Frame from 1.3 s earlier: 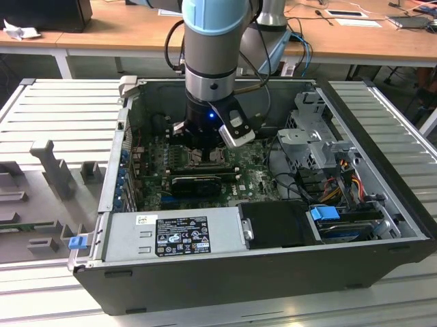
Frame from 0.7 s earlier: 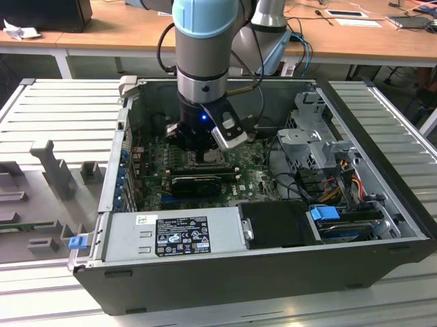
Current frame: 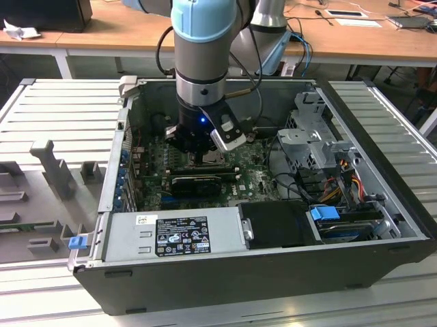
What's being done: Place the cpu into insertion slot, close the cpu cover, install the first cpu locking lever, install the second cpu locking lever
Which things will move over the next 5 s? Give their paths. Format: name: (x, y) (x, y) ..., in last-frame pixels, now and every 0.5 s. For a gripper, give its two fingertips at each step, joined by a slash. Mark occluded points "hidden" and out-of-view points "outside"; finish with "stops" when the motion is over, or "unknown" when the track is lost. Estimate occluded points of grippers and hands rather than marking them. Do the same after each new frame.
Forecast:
metal cpu locking lever: (208, 160) (208, 160) (207, 162) (206, 163) (206, 163) (205, 164) (205, 166) stops
gripper: (199, 162)/(198, 162) (198, 162)/(198, 162) (196, 164)/(196, 164) (194, 163)/(194, 163) (193, 163)/(193, 163) (191, 164)/(190, 165) stops

